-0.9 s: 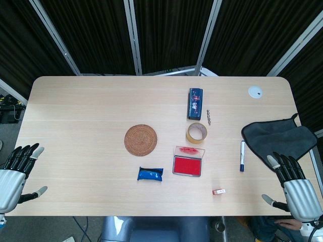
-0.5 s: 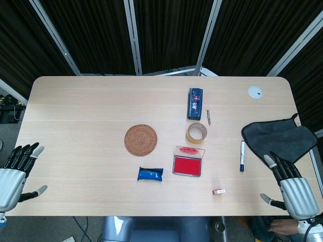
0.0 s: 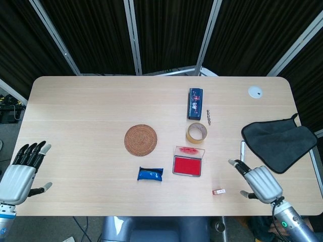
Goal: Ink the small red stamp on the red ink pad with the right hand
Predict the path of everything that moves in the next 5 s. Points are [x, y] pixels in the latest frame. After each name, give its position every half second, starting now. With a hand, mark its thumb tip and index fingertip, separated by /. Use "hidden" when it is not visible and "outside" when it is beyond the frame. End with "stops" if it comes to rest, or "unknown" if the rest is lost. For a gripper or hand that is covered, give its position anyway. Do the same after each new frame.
small red and white stamp: [219, 192] [219, 192] [219, 192] [219, 192] [218, 191] [214, 187] [202, 173] [190, 162] [190, 164] [190, 166] [191, 167]
right robot hand: [241, 192]/[229, 160] [224, 198]/[211, 178] [221, 198]/[210, 183] [222, 196]/[213, 186] [220, 195]/[213, 187] [215, 190]/[209, 183] [203, 177]/[196, 169] [189, 166]/[184, 157] [189, 166]/[183, 158] [189, 169]/[184, 160] [190, 170]/[185, 161]

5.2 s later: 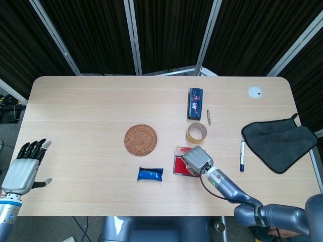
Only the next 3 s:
small red and white stamp: [191, 167] [203, 162] [216, 168] [217, 170] [218, 172] stops
right robot hand: [190, 170]/[185, 161] [202, 165]/[198, 157] [216, 171]/[211, 163] [218, 173]/[213, 165] [219, 173]/[215, 166] [220, 174]/[214, 167] [220, 176]/[213, 168]

